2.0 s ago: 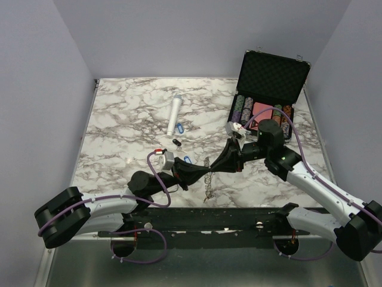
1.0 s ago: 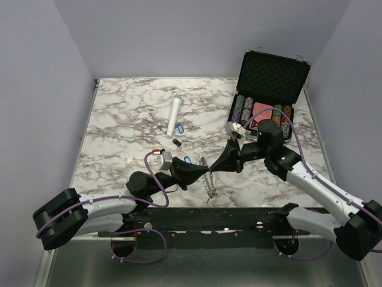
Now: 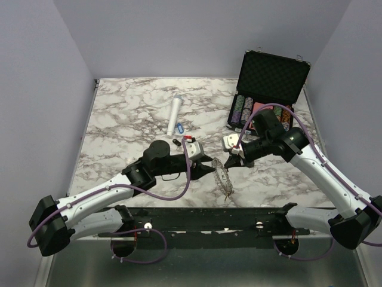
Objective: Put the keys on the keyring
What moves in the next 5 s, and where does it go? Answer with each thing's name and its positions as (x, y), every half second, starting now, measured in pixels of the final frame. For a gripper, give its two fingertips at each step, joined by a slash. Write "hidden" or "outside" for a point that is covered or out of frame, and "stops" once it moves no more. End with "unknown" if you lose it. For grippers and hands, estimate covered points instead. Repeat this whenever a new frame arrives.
large metal keyring disc: (222, 176) (222, 173) (223, 175) (222, 177) (219, 172) (214, 171) (214, 166) (210, 166) (208, 166) (212, 166) (213, 175)
robot's left gripper: (213, 160)/(215, 169) (223, 164)/(224, 170) (224, 163)/(225, 168) (224, 166)/(224, 167) (219, 168)/(219, 168) (214, 161)/(214, 161) (213, 154)/(213, 154) (212, 154)/(212, 154) (211, 152)/(211, 152) (212, 152)/(212, 152) (212, 162)/(212, 162)
robot's right gripper: (225, 166)/(225, 166) (225, 167)/(225, 167) (225, 167)/(225, 167) (224, 167)/(224, 167) (224, 170)/(223, 164) (220, 168)/(219, 161) (218, 161)/(217, 155) (217, 156)/(217, 156) (217, 156)/(217, 156) (218, 163)/(217, 159) (218, 160)/(217, 157)

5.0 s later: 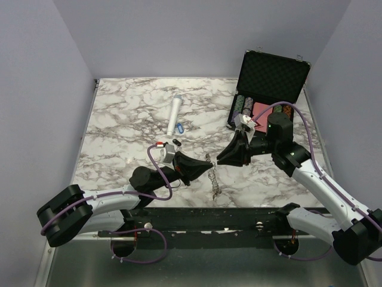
large metal keyring disc: (213, 175) (211, 175) (210, 175) (211, 175) (212, 175) (212, 175) (214, 178) (224, 168) (224, 173) (227, 172) (227, 171)
robot's left gripper: (212, 163)/(212, 163) (214, 164)/(214, 164) (214, 164)/(214, 164) (214, 164)/(214, 164) (214, 164)/(214, 164) (214, 164)/(214, 164) (207, 160)/(210, 166) (209, 153)/(212, 165) (227, 160)/(228, 166) (228, 161)/(229, 166) (229, 162)/(230, 164)
robot's right gripper: (217, 162)/(217, 158) (216, 164)/(216, 161) (216, 167)/(216, 163) (216, 165)/(215, 163) (215, 165)/(215, 165) (215, 165)/(215, 165) (218, 166)/(218, 166) (229, 161)/(229, 161) stops

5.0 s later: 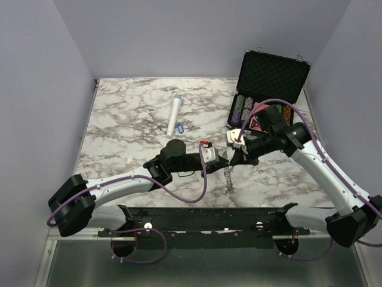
large metal keyring disc: (227, 171) (225, 172) (215, 172) (214, 166) (215, 166) (218, 168) (220, 168) (215, 165) (215, 166) (219, 167) (218, 167)
robot's left gripper: (229, 162)/(230, 164) (228, 163)/(228, 163) (221, 159)/(221, 159) (219, 157)/(219, 157) stops
robot's right gripper: (230, 164)/(230, 164) (230, 166)/(229, 163) (225, 170)/(224, 163) (226, 157)/(225, 151) (224, 160)/(223, 156) (223, 159)/(222, 157) (223, 158)/(222, 155) (222, 158)/(221, 155) (221, 159)/(221, 156) (225, 155)/(223, 149) (223, 159)/(222, 155)

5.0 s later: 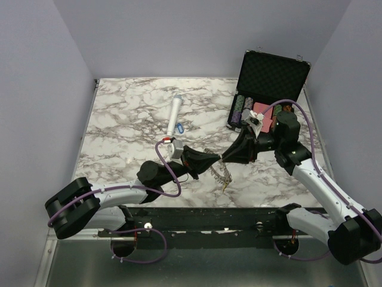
large metal keyring disc: (218, 167) (217, 167) (218, 166) (219, 166) (221, 164) (231, 167) (233, 168) (232, 168) (232, 169) (230, 169) (224, 171)
robot's left gripper: (220, 155)/(220, 155) (220, 155)/(220, 155) (221, 155)/(221, 155) (221, 155)/(221, 155) (212, 151)/(216, 163) (218, 151)/(222, 166) (233, 156)/(235, 163) (234, 156)/(236, 162) (236, 159)/(236, 159) (229, 162)/(229, 162) (224, 158)/(224, 158)
robot's right gripper: (223, 159)/(222, 156) (222, 158)/(221, 156) (221, 155)/(221, 155) (222, 154)/(222, 154) (226, 155)/(226, 155) (236, 157)/(236, 157) (237, 158)/(237, 158) (237, 159)/(237, 159) (237, 159)/(237, 159) (233, 166)/(232, 159) (227, 159)/(226, 154)

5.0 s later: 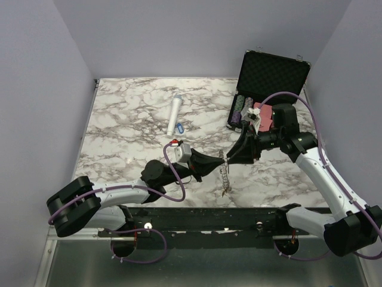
large metal keyring disc: (224, 171) (218, 168) (217, 166) (221, 167) (221, 167) (221, 166) (220, 166) (218, 165) (217, 164) (215, 164) (208, 142)
robot's left gripper: (224, 159)/(224, 159) (222, 157)/(222, 157) (221, 156)/(221, 156) (222, 157)/(222, 157) (221, 155)/(221, 155) (221, 154)/(221, 154) (220, 153)/(220, 153) (220, 152)/(220, 152) (220, 154)/(220, 154) (216, 155)/(216, 155) (208, 134)/(208, 134)
robot's right gripper: (228, 161)/(227, 155) (227, 157)/(226, 154) (226, 156)/(226, 156) (226, 158)/(226, 158) (225, 157)/(225, 157) (225, 157)/(225, 157) (225, 157)/(225, 157) (224, 156)/(224, 156) (223, 154)/(223, 154) (223, 152)/(223, 152) (237, 137)/(241, 122)

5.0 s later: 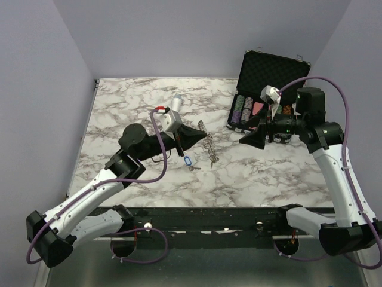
large metal keyring disc: (208, 142) (195, 146) (177, 151) (158, 147) (146, 137) (133, 115) (138, 129) (140, 135) stops
robot's left gripper: (207, 133)/(207, 133) (189, 144)/(189, 144) (169, 143)/(169, 143) (151, 133)/(151, 133) (137, 121)/(137, 121) (128, 101)/(128, 101) (129, 136)/(135, 134) (116, 128)/(137, 130) (125, 146)/(145, 151) (125, 150)/(145, 152) (125, 152)/(144, 154)
robot's right gripper: (240, 139)/(244, 125) (248, 152)/(254, 139) (251, 153)/(257, 139) (250, 154)/(256, 139) (251, 153)/(256, 139) (251, 151)/(256, 138) (251, 151)/(256, 138) (253, 145)/(258, 132) (255, 141)/(264, 128) (255, 140)/(265, 127) (255, 136)/(264, 126)

